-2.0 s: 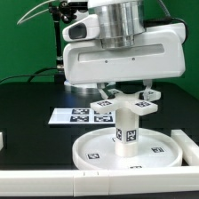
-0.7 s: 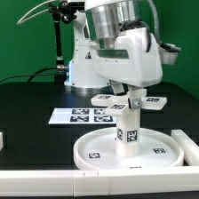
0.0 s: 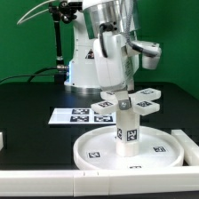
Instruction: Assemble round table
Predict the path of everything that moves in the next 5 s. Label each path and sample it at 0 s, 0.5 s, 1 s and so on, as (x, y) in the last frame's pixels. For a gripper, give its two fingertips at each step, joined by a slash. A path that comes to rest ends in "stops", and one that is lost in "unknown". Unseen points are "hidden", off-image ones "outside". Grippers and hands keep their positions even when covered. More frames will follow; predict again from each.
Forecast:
gripper: (130, 101)/(126, 108) (132, 95)/(129, 104) (134, 84)/(135, 90) (127, 87)/(151, 89) (123, 89)/(156, 88) (125, 91)/(163, 86) (125, 94)/(158, 85) (132, 96)/(149, 86) (132, 98)/(140, 87) (123, 103)/(132, 91) (123, 109)/(131, 96)

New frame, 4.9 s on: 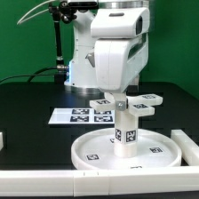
white cross-shaped table base: (126, 103) (125, 102) (125, 102) (122, 101) (122, 101) (123, 101) (124, 101) (126, 101) (127, 101) stops
white cylindrical table leg: (126, 127) (125, 126) (125, 125) (122, 124) (122, 124) (123, 125) (125, 125) (126, 126) stops
white round tabletop: (126, 153) (126, 152) (125, 151) (122, 150) (122, 150) (123, 150) (125, 151) (127, 151) (128, 151) (128, 152) (127, 153)
gripper: (123, 108)/(132, 96) (121, 110)/(130, 97) (122, 108)/(129, 99) (114, 107)/(129, 99) (112, 106)/(132, 100) (110, 105)/(134, 101) (112, 104)/(137, 102) (115, 104)/(138, 104) (120, 103)/(137, 105) (123, 102)/(134, 106) (124, 95)/(140, 100)

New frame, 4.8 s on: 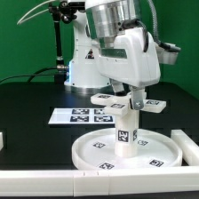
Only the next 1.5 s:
gripper: (123, 102)/(135, 107) (124, 87)/(144, 91) (118, 91)/(151, 91) (118, 91)/(151, 91)

